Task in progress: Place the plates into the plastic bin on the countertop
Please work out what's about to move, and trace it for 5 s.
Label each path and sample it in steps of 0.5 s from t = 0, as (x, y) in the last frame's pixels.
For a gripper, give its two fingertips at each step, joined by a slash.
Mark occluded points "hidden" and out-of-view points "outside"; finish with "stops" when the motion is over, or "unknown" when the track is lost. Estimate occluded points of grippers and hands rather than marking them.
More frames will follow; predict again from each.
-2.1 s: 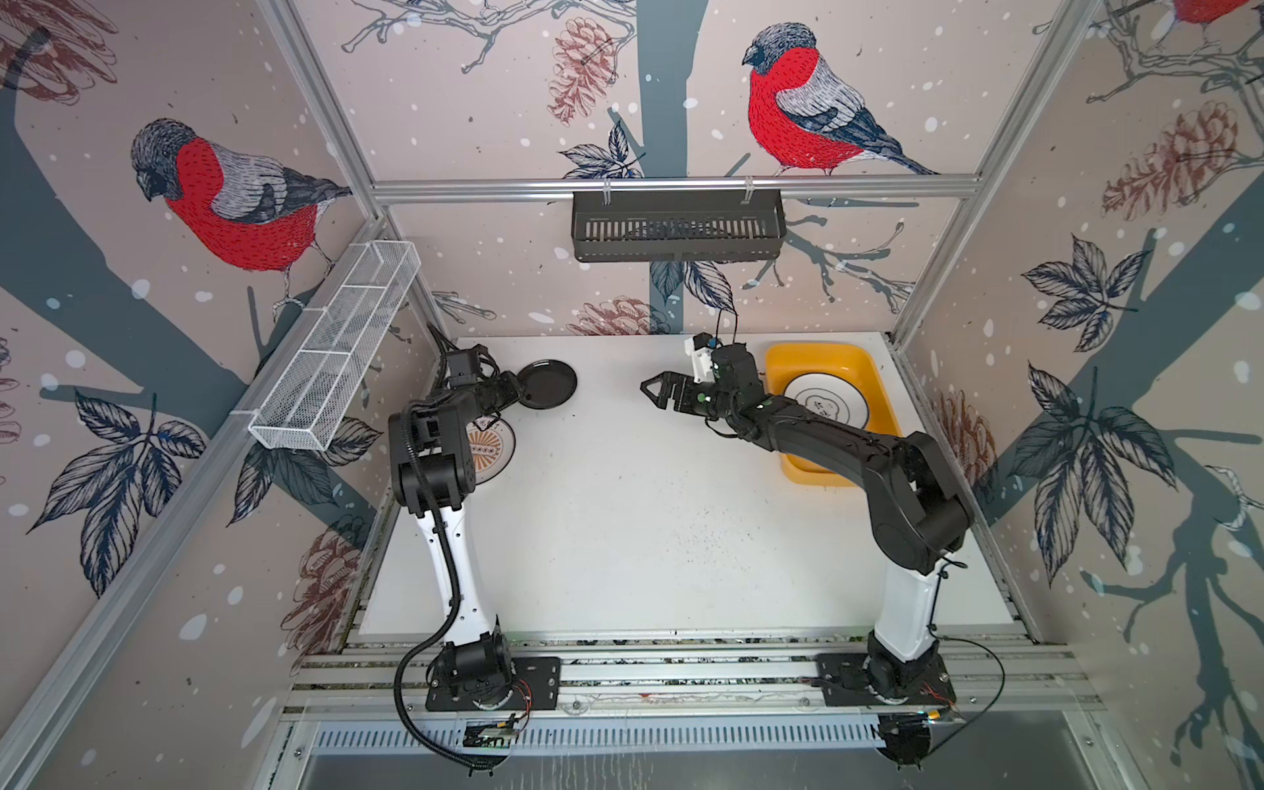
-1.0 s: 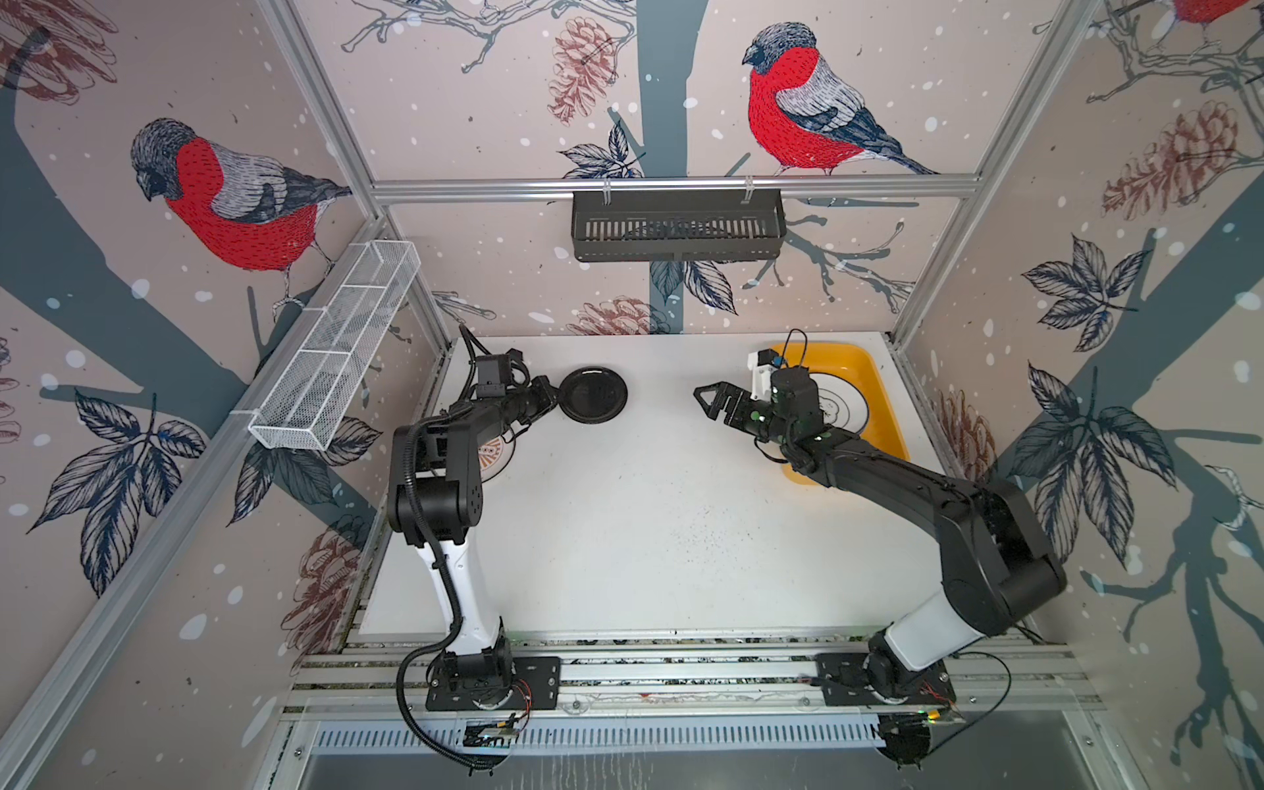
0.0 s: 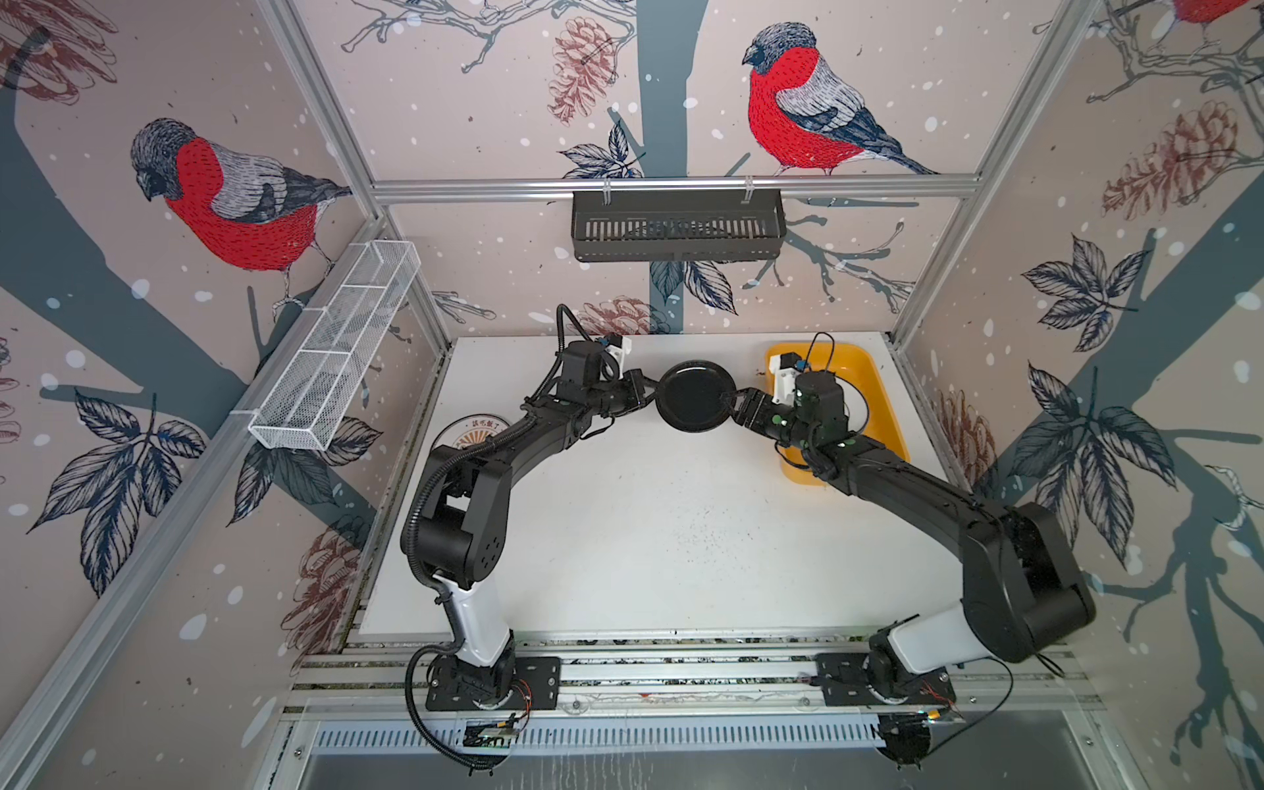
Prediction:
black plate: (695, 395) (697, 395) (703, 397) (732, 392) (773, 391) (820, 400) stops
robot's left gripper: (662, 388)/(664, 387) (663, 385)/(666, 384) (653, 384)/(678, 377) (663, 388)/(693, 392) (717, 401)/(747, 422) (736, 415)/(769, 437) (748, 416)/(781, 438) (752, 413)/(786, 434) (750, 412)/(785, 433) (743, 413)/(779, 432) (733, 414)/(769, 432)
robot's right gripper: (723, 397)/(739, 404) (727, 402)/(729, 403) (733, 403)/(734, 403) (761, 401)/(762, 402) (803, 403)/(804, 404) (853, 415)/(853, 416) (854, 418)/(854, 419) (850, 414)/(851, 415) (848, 414)/(850, 417) (844, 406)/(852, 420) (846, 396)/(863, 421)

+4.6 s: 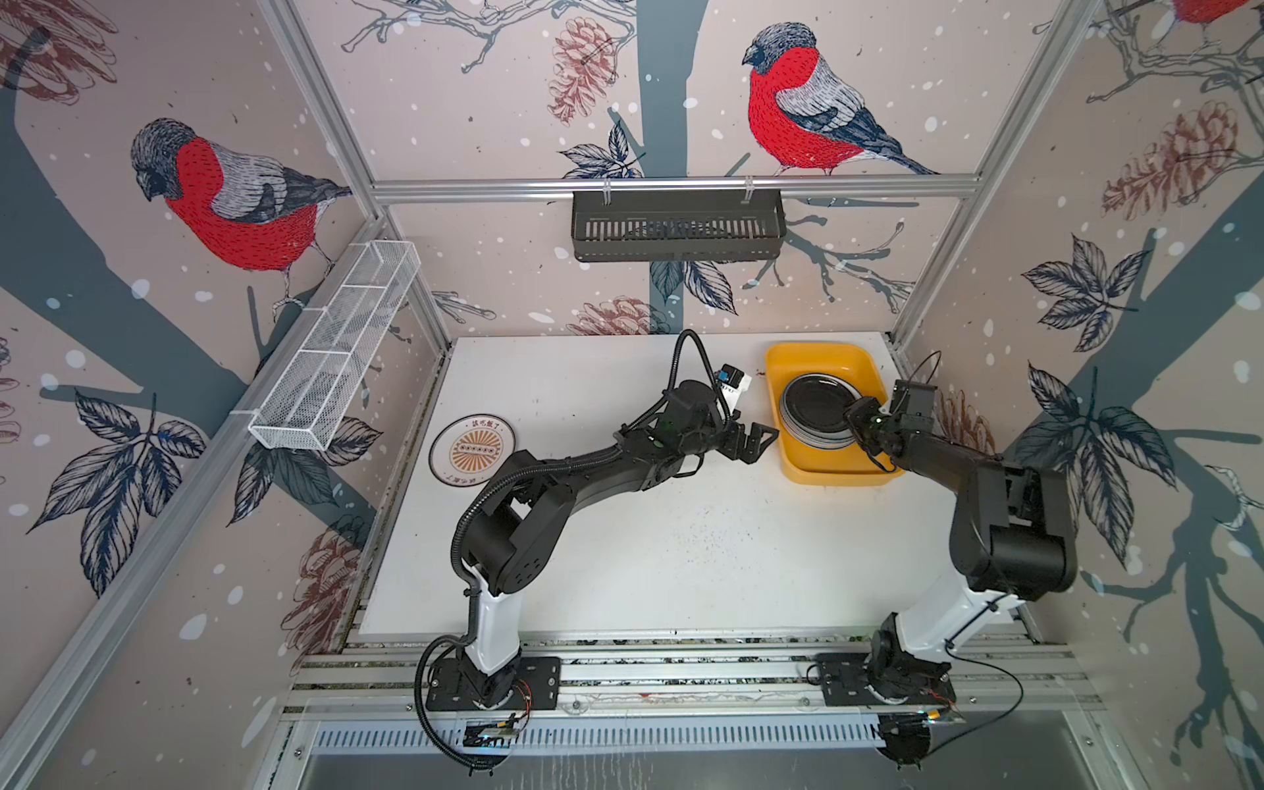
white plate with orange pattern: (472, 448) (472, 448) (472, 448) (472, 448) (472, 448) (472, 448) (472, 448) (475, 446) (496, 435) (525, 421) (536, 418)
robot's left gripper: (742, 415)/(778, 434) (730, 413)/(767, 431) (689, 414)/(729, 427) (615, 414)/(659, 415) (535, 435)/(579, 419) (459, 481)/(496, 449) (431, 491)/(462, 454) (431, 482)/(459, 446) (450, 453)/(477, 426) (491, 433)/(515, 416) (501, 429)/(510, 421)
robot's right gripper: (845, 404)/(854, 420) (847, 394)/(866, 421) (831, 378)/(858, 408) (783, 373)/(813, 393) (711, 386)/(741, 392) (679, 395)/(707, 396) (651, 391)/(679, 391) (642, 387)/(670, 390) (644, 381)/(672, 385) (654, 385)/(684, 390) (659, 384)/(690, 389)

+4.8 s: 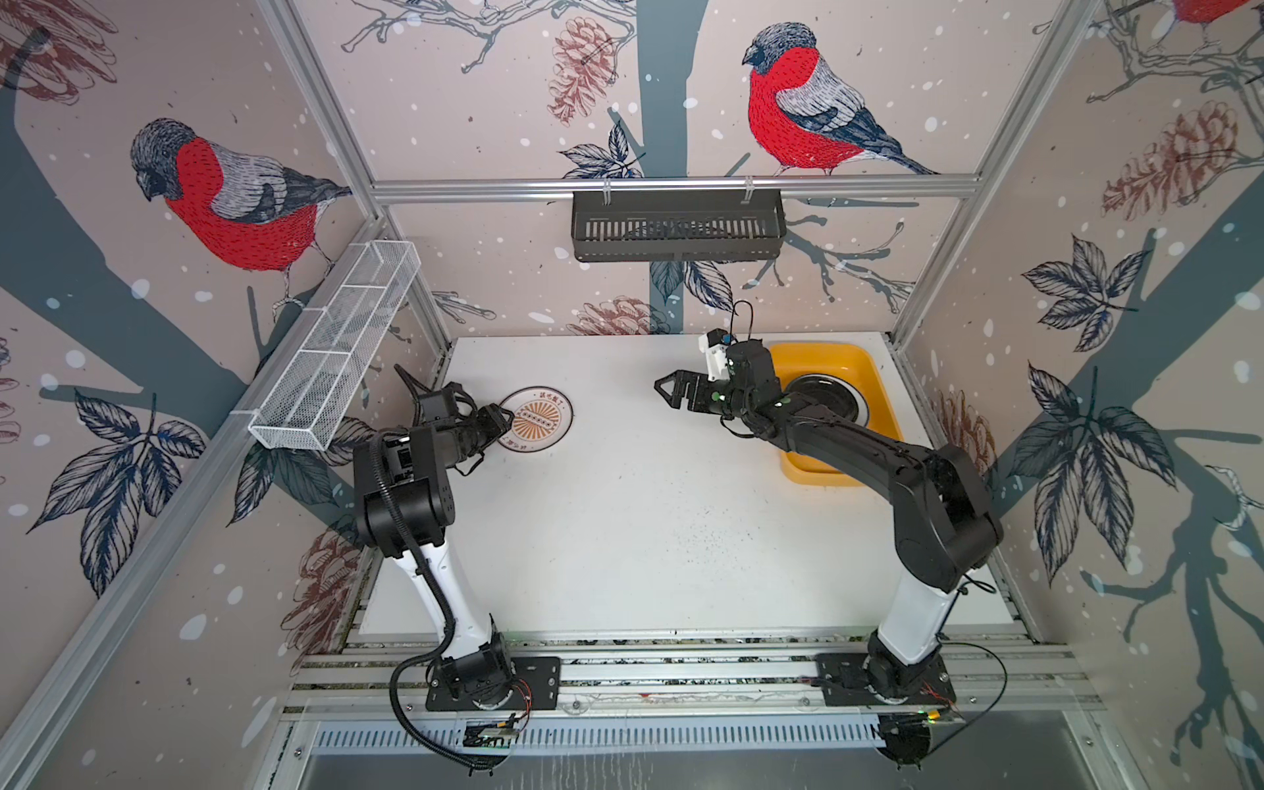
white plate with orange pattern: (533, 419) (541, 417) (581, 412) (621, 408) (662, 403) (692, 401) (699, 399) (701, 399) (705, 398) (712, 401) (728, 401)
robot's left gripper: (497, 430)/(514, 416) (507, 430)/(510, 427) (513, 429)/(514, 428) (549, 416)/(550, 414) (623, 396)/(624, 395) (653, 390)/(654, 389) (660, 390)/(662, 389) (661, 389)/(663, 387) (653, 391)/(669, 382) (640, 392)/(670, 384) (678, 402)/(711, 418)
robot's right gripper: (659, 384)/(689, 390) (662, 387)/(693, 392) (672, 393)/(703, 399) (718, 392)/(748, 403) (743, 395)/(771, 411) (739, 399)/(763, 413) (736, 402)/(750, 411) (736, 405)/(740, 408) (737, 404)/(738, 404) (747, 406)/(748, 406) (762, 409)/(763, 409)

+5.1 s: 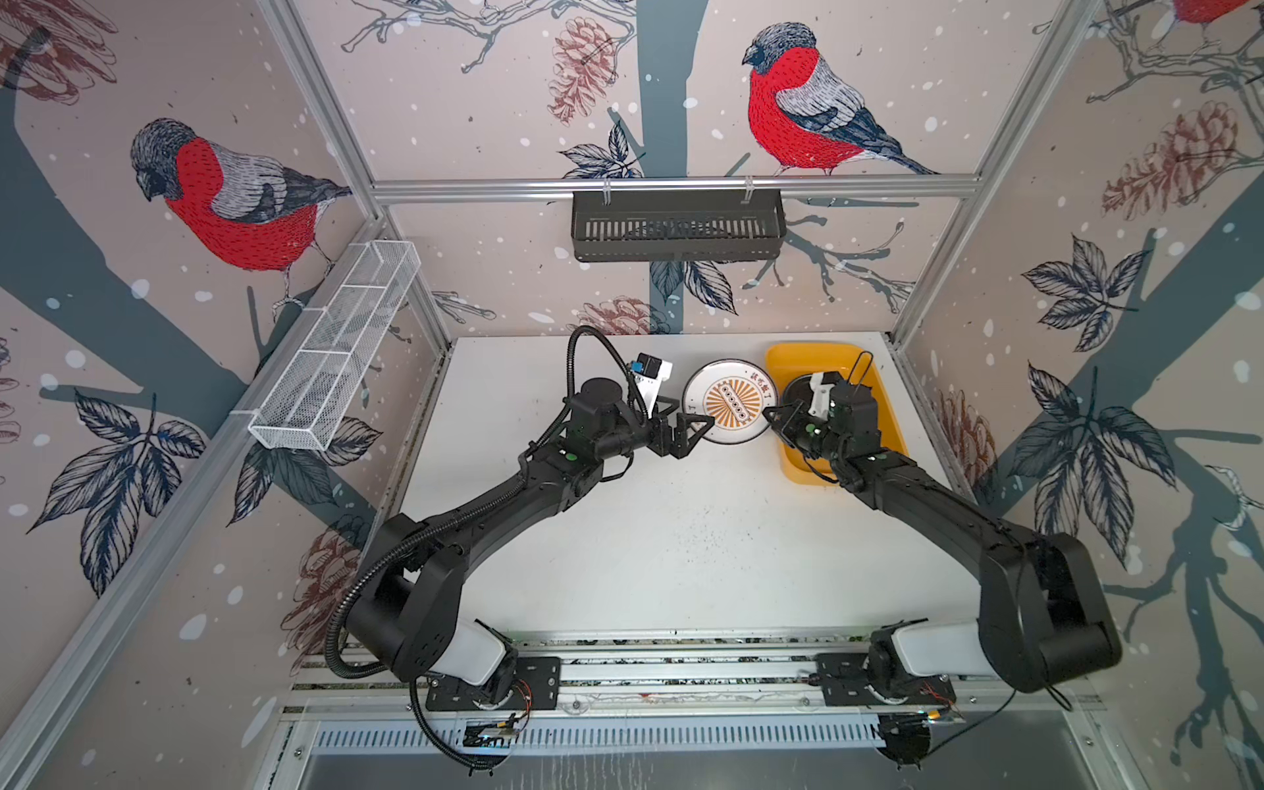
white plate with orange pattern: (731, 401) (778, 393) (817, 394) (837, 398) (837, 408) (834, 405) (830, 398) (828, 399) (828, 397) (776, 390) (706, 405)
robot's left gripper: (680, 403)/(713, 421) (710, 411)/(744, 434) (730, 413)/(765, 440) (752, 421)/(787, 452) (757, 422)/(792, 453) (758, 419)/(794, 449) (759, 411)/(796, 440) (755, 408)/(792, 435) (754, 406)/(791, 433) (715, 400)/(753, 417) (647, 396)/(686, 401)
robot's right gripper: (765, 410)/(766, 411) (812, 408)/(813, 409) (850, 411)/(851, 412) (871, 417)/(872, 418) (870, 426)/(871, 427) (867, 422)/(867, 423) (864, 413)/(864, 414) (862, 413)/(862, 414) (862, 413)/(862, 414) (816, 394)/(816, 395) (739, 411)/(740, 412)

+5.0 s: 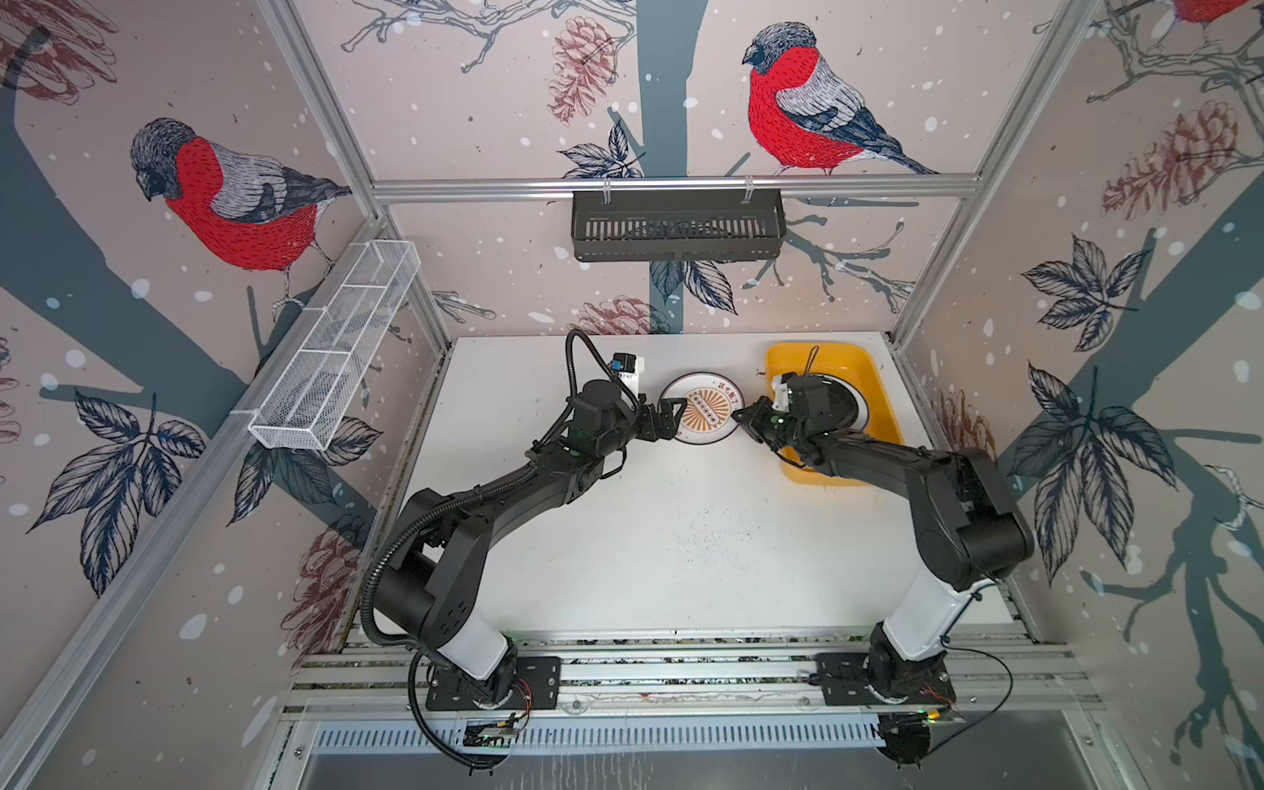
black plate: (822, 403) (822, 403) (822, 403) (822, 403) (822, 403) (822, 403) (821, 402) (808, 403) (756, 435) (735, 495) (729, 500)
white plate with orange pattern: (701, 407) (685, 429) stops
robot's left gripper: (646, 397)/(684, 402) (631, 411)/(670, 411) (629, 411)/(668, 411) (640, 409)/(677, 409) (661, 408)/(698, 412) (657, 414)/(694, 418) (634, 414)/(672, 412) (616, 419)/(652, 414) (621, 420)/(654, 414) (629, 417)/(655, 412) (648, 423)/(659, 421)
robot's right gripper: (735, 413)/(736, 414) (716, 433)/(717, 433) (712, 422)/(726, 439) (805, 391)/(825, 413) (851, 416)/(867, 438) (851, 406)/(864, 422) (846, 408)/(855, 419) (854, 405)/(855, 406) (790, 442)/(791, 443) (767, 497)/(768, 497) (761, 499)/(765, 502)

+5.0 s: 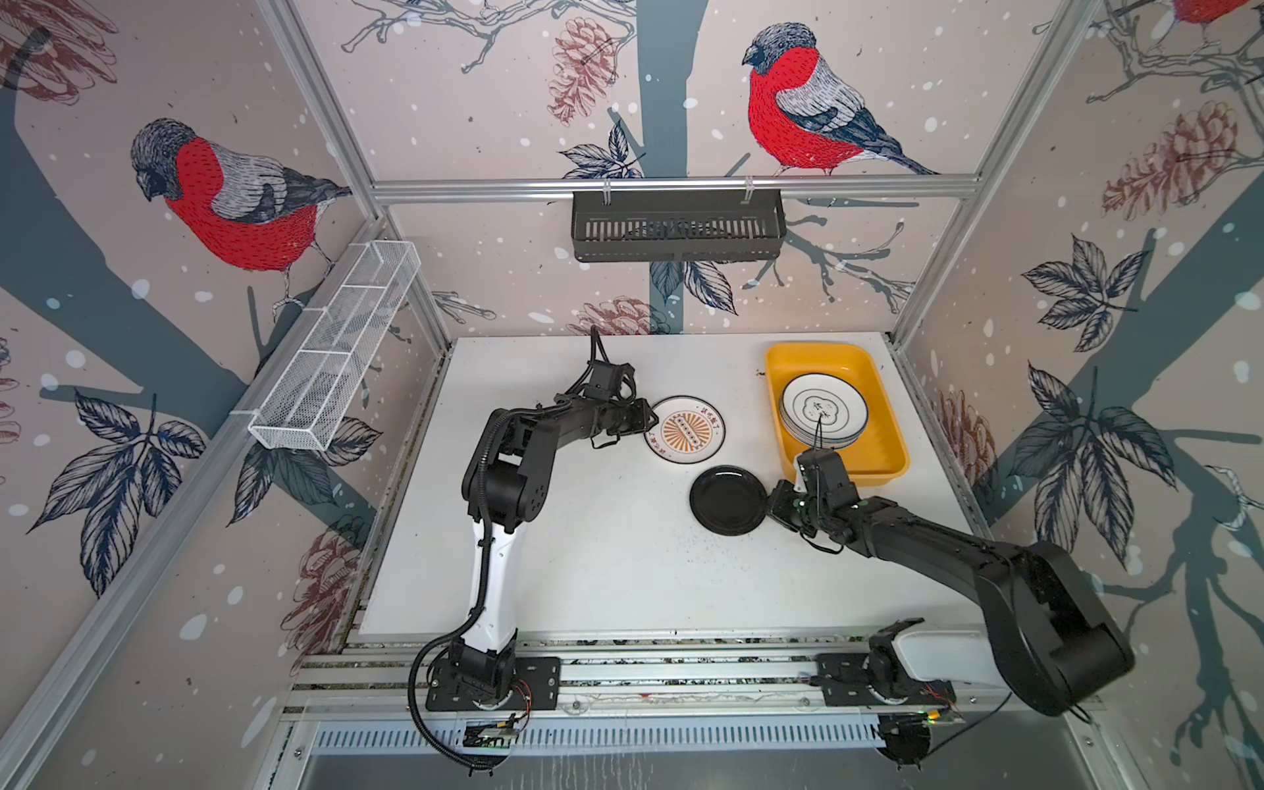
black plate: (729, 500) (729, 500) (729, 500) (729, 500) (729, 500) (729, 500) (729, 500) (730, 500) (727, 486) (708, 427) (723, 409)
white plate with orange pattern: (685, 429) (694, 418) (702, 407) (716, 396) (791, 399) (826, 402) stops
robot's left gripper: (648, 423)/(659, 421) (657, 415)/(659, 415) (664, 392)/(665, 392) (663, 391)/(672, 387) (656, 403)/(689, 403) (680, 462)/(711, 471) (688, 474)/(710, 481) (694, 484)/(704, 488) (704, 468)/(706, 469) (676, 408)/(678, 408) (688, 395)/(690, 395)
robot's right gripper: (761, 499)/(765, 502) (747, 459)/(770, 472) (733, 420)/(751, 432) (745, 411)/(746, 412) (848, 409)/(849, 410) (860, 419)/(860, 420) (860, 414)/(869, 430) (864, 400)/(884, 425) (836, 389)/(863, 410) (773, 402)/(801, 411) (752, 410)/(762, 413)

